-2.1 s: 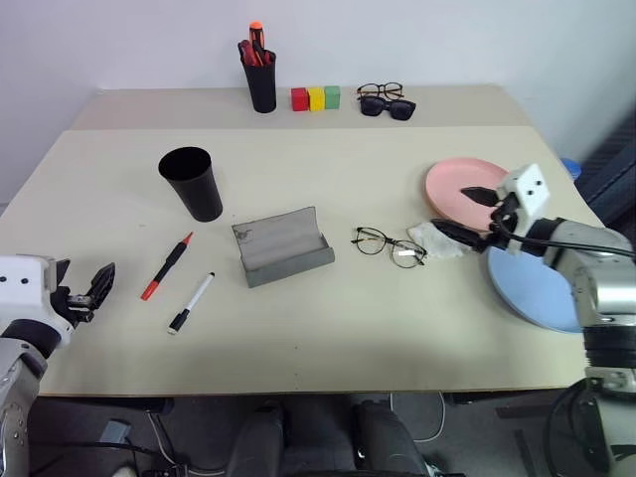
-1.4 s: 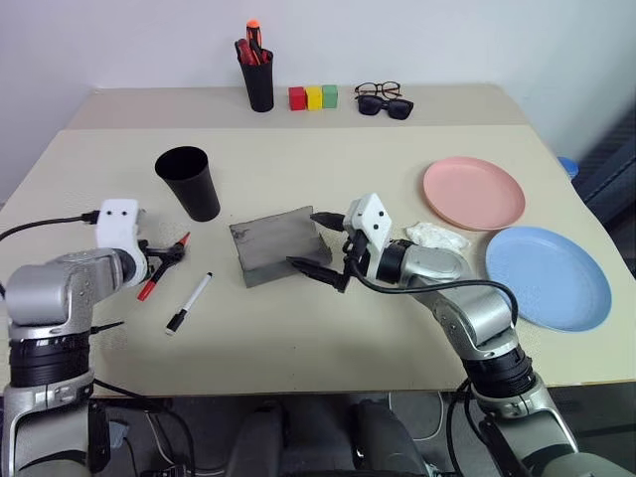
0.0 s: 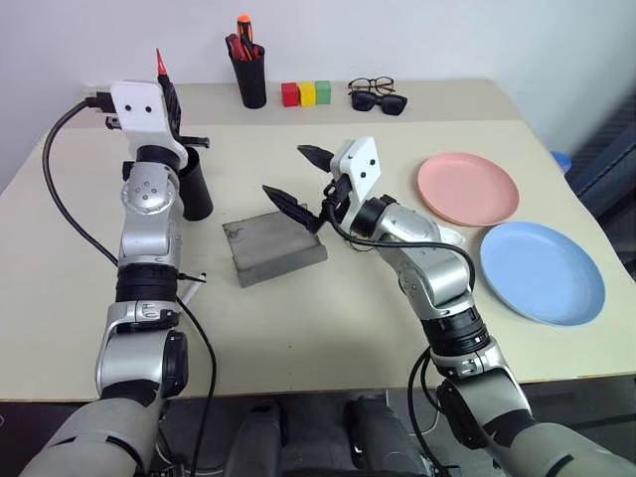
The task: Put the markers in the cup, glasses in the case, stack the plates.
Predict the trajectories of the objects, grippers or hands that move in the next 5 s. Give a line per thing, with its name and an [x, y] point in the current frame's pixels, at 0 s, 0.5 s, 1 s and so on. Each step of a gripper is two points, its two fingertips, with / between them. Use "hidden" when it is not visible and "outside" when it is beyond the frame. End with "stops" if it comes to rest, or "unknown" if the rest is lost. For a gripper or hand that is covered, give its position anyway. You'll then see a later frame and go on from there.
red and black pen: [169, 102] [191, 175] [198, 179] [198, 179] [198, 179] [198, 179] [198, 179] hidden [203, 180] stops
white marker with black cap: [190, 304] [190, 304] [190, 304] [190, 304] [159, 208] [128, 89] [166, 132] hidden [194, 184] stops
left gripper: [160, 77]/[168, 77] [141, 99]/[181, 100] [148, 215]/[198, 230] [177, 287]/[203, 298] [157, 198]/[169, 198] [120, 81]/[134, 79] [161, 117]/[177, 119] [176, 99]/[220, 116] [267, 244]/[288, 272] [284, 264]/[294, 274] [283, 266]/[288, 289]
right gripper: [262, 186]/[297, 147] [260, 186]/[295, 145] [288, 194]/[318, 151] [286, 230]/[305, 178] [272, 229]/[294, 180] [254, 223]/[280, 177] [259, 224]/[286, 178] [279, 225]/[303, 179] [339, 249]/[359, 204] [345, 255]/[366, 212] [357, 252]/[377, 210]

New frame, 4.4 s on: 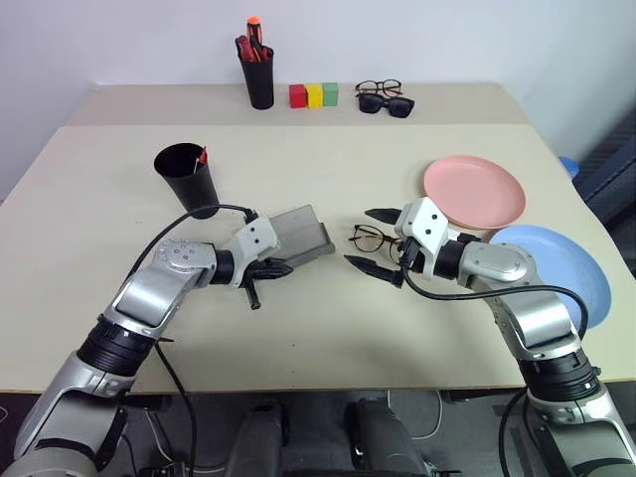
grey glasses case: [284, 245] [291, 256] [289, 254] [289, 254] [289, 254] [289, 254] [289, 255] [288, 257] [288, 258] [289, 262] [277, 285]
thin-framed round glasses: [388, 246] [388, 246] [388, 246] [388, 246] [387, 244] [299, 228] [264, 245] [280, 258] [291, 267] [292, 269] [281, 285]
left gripper: [283, 261]/[294, 269] [288, 272]/[292, 294] [261, 241]/[270, 266] [241, 251]/[251, 276] [237, 248]/[250, 271] [190, 258]/[208, 276] [184, 257]/[204, 273] [195, 244]/[215, 260] [232, 226]/[241, 233] [276, 221]/[282, 225] [276, 244]/[281, 249]
right gripper: [343, 255]/[365, 213] [354, 251]/[374, 209] [371, 252]/[392, 216] [376, 255]/[395, 222] [387, 237]/[392, 233] [300, 220]/[305, 214] [267, 238]/[273, 233] [285, 255]/[291, 249] [299, 251]/[304, 218] [331, 250]/[338, 215] [346, 241]/[356, 208]

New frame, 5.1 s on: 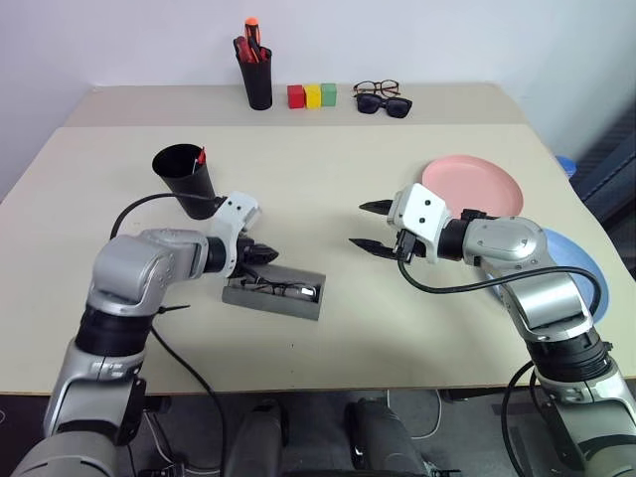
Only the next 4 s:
grey glasses case: [274, 290] [261, 311] stops
pink plate: [474, 193] [474, 193] [475, 192] [483, 184] [508, 174] [537, 245] [553, 277] [549, 276] [544, 274]
crumpled white tissue: hidden [438, 240] [438, 240] [438, 240] [438, 240] [438, 240] [439, 239] [491, 246] [566, 259]
left gripper: [273, 250]/[278, 255] [251, 281]/[257, 286] [278, 242]/[282, 246] [284, 241]/[288, 245] [290, 239]/[294, 244] [297, 239]/[301, 244] [287, 236]/[291, 241] [277, 236]/[281, 239] [277, 234]/[281, 236]
right gripper: [348, 240]/[359, 207] [369, 228]/[382, 199] [412, 207]/[426, 193] [433, 199]/[437, 191] [455, 199]/[464, 191] [437, 237]/[457, 216] [414, 242]/[436, 229] [479, 248]/[486, 240] [555, 261]/[561, 253]

